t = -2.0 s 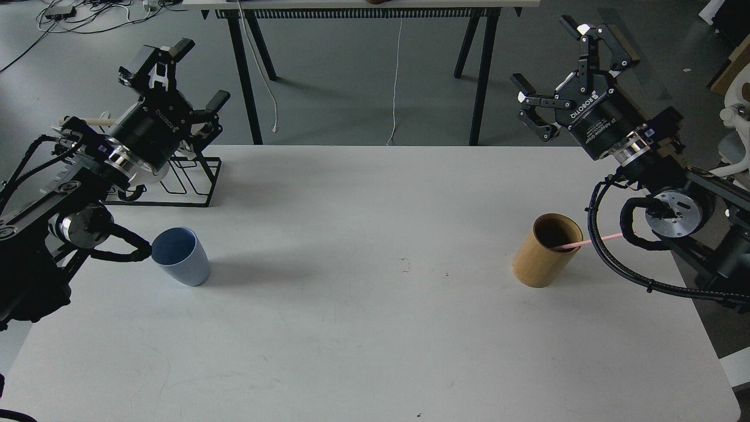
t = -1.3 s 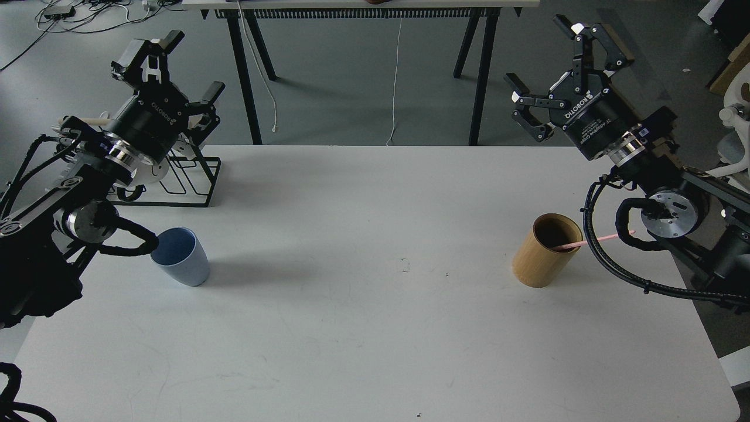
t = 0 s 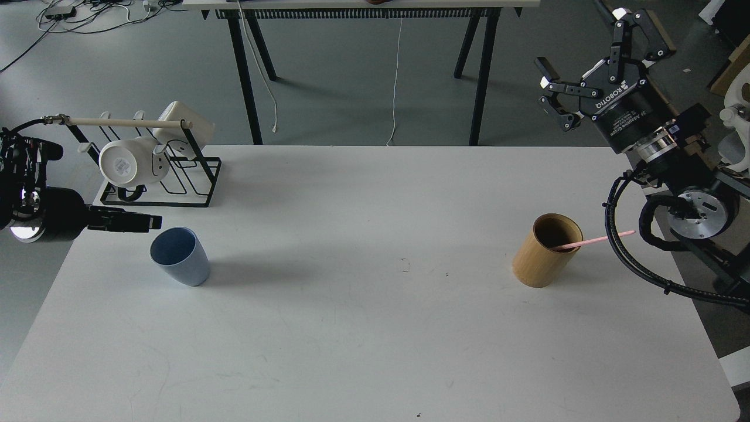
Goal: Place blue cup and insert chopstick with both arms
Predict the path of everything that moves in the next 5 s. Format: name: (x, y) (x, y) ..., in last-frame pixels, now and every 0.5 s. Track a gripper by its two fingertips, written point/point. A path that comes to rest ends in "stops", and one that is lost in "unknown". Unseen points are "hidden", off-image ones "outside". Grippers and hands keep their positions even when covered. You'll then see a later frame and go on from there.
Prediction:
blue cup: (180, 257) (180, 257) (182, 256) (184, 256) (195, 241) (268, 167) (338, 202) (356, 245) (375, 255) (382, 261) (381, 261)
robot's left gripper: (152, 223)/(111, 217) (166, 238)/(126, 232) (162, 241)/(132, 237) (154, 244)/(146, 243) (164, 239)/(164, 239) (239, 149)/(239, 149) (324, 178)/(323, 178) (346, 222)/(345, 222) (372, 230)/(371, 228) (373, 242)/(371, 238) (376, 238)/(369, 227)
robot's right gripper: outside/(540, 54) (608, 2)/(551, 57) (607, 10)/(551, 64) (608, 18)/(553, 71) (609, 23)/(554, 75) outside/(632, 35) outside/(708, 63) outside/(698, 70) outside/(698, 69) outside/(684, 71) outside/(684, 71)

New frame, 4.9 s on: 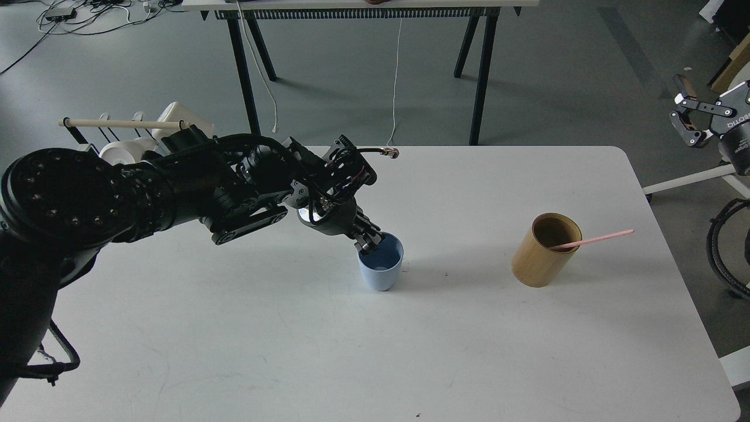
robot's left gripper: (377, 241)/(371, 232) (391, 216)/(364, 198) (377, 41)/(371, 80) (377, 56)/(377, 99) (374, 80)/(374, 121) (371, 87)/(371, 127) (368, 95)/(368, 135) (366, 101)/(367, 140) (366, 103)/(367, 143) (370, 111)/(370, 150) (368, 118)/(369, 158)
robot's right gripper: outside/(684, 71) (743, 28)/(677, 75) (713, 11)/(695, 58) (718, 156)/outside (636, 240)/(665, 243) (629, 229)/(651, 233) (606, 228)/(622, 232) (606, 224)/(617, 227) (610, 224)/(615, 226) (616, 219)/(617, 220) (617, 211)/(617, 211)

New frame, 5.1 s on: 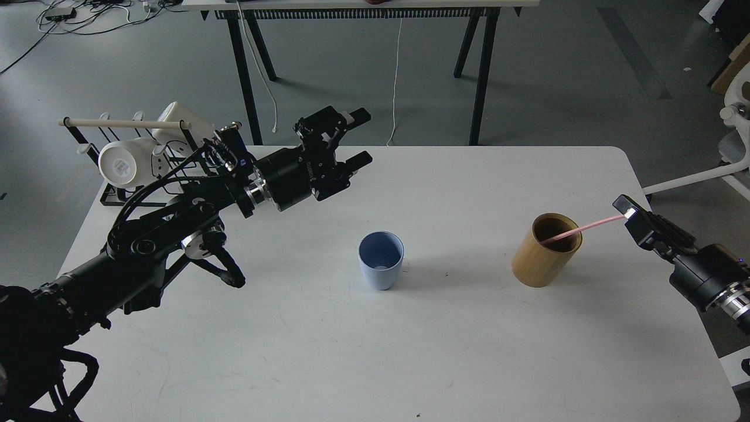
pink chopstick: (580, 230) (595, 216) (613, 210) (613, 187) (545, 159) (467, 191) (433, 216) (420, 229) (410, 241) (406, 249) (404, 252)
robot's left gripper: (368, 120)/(369, 159) (368, 121)/(369, 160) (363, 120)/(365, 159) (362, 119)/(363, 158) (351, 116)/(352, 155) (349, 119)/(351, 158) (351, 123)/(352, 161) (350, 126)/(352, 164) (350, 126)/(352, 165) (351, 126)/(353, 165) (321, 89)/(331, 132)
robot's right gripper: (619, 202)/(619, 202) (637, 184)/(637, 184) (665, 175)/(666, 175) (672, 160)/(672, 160) (603, 104)/(603, 104) (495, 156)/(495, 156) (466, 181)/(466, 181) (446, 195)/(446, 194) (432, 206)/(436, 202) (421, 213)/(442, 196) (466, 95)/(480, 112)

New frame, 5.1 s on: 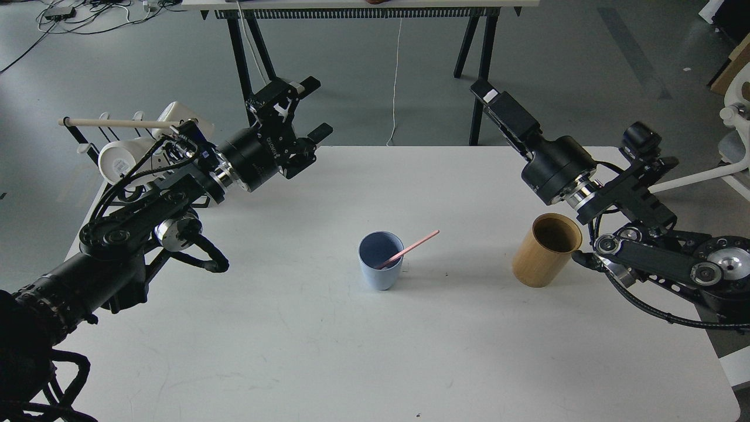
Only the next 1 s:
robot's left gripper: (317, 87)/(328, 130) (291, 80)/(307, 124) (272, 89)/(291, 132)
robot's right gripper: (485, 74)/(493, 99) (513, 79)/(484, 130) (528, 72)/(494, 123)

